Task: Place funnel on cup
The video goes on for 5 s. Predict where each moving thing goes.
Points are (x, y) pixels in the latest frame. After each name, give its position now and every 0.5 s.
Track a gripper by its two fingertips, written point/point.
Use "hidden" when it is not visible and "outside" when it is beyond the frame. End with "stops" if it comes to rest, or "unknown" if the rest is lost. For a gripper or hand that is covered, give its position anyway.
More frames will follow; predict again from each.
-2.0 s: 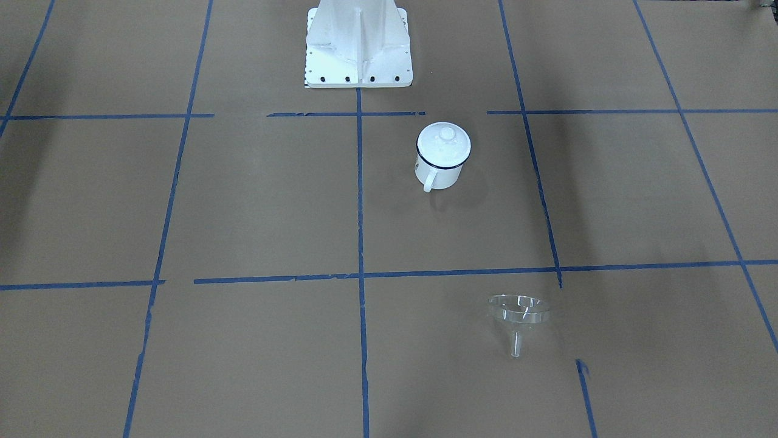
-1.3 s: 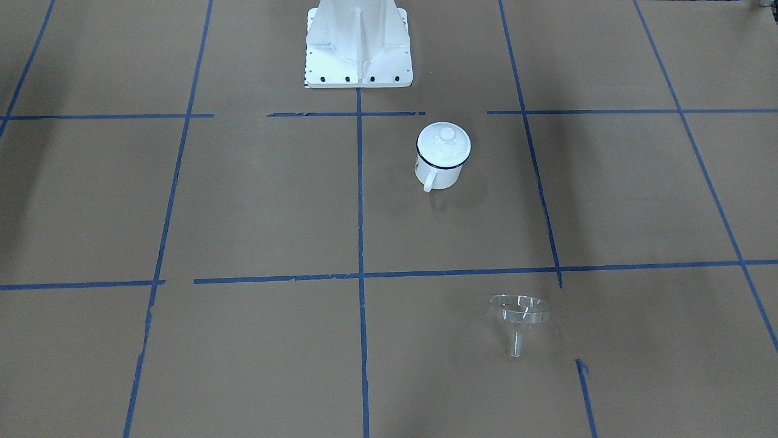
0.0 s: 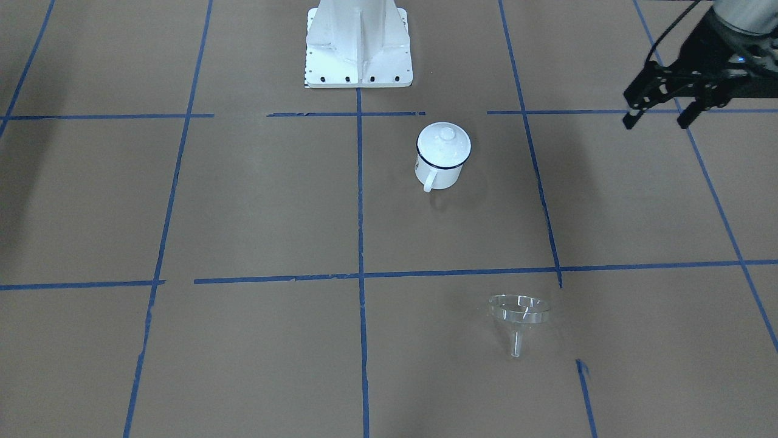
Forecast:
white round lid: (444, 144) (444, 144) (444, 144) (444, 144) (444, 144) (444, 144) (444, 144) (466, 155) (493, 169) (520, 183) (521, 196)
robot's left gripper: (679, 127)/(628, 127) (550, 120)/(502, 122) (480, 115)/(435, 119) (463, 126)/(420, 130) (467, 133)/(425, 137) (463, 135)/(428, 138) (454, 137)/(436, 139) (468, 127)/(451, 128) (517, 137)/(499, 137) (532, 174)/(516, 175) (532, 189)/(516, 189)

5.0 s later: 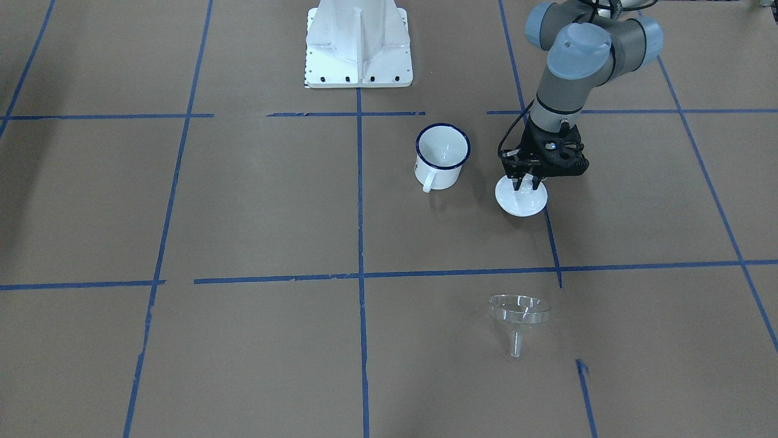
clear funnel: (519, 318) (519, 318) (519, 318) (519, 318) (519, 318) (519, 318) (525, 305) (540, 276) (554, 248) (531, 202) (499, 151)
robot's left gripper: (532, 189)/(516, 189) (540, 187)/(505, 188) (536, 185)/(495, 191) (523, 222)/(496, 242) (526, 277)/(508, 299) (531, 302)/(514, 323) (524, 315)/(511, 330) (520, 327)/(518, 329) (540, 265)/(537, 266) (523, 157)/(518, 158) (469, 123)/(464, 124)

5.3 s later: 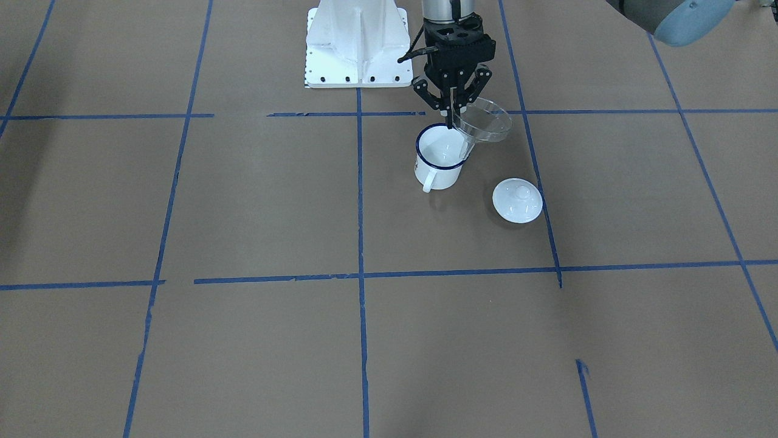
clear funnel: (481, 124) (466, 130) (451, 137) (446, 139) stops
robot's left gripper: (455, 127)/(451, 128) (434, 133)/(430, 134) (433, 138)/(427, 139) (454, 135)/(412, 143) (453, 137)/(405, 143) (506, 173)/(452, 169) (632, 221)/(570, 211) outside/(722, 188) outside outside outside

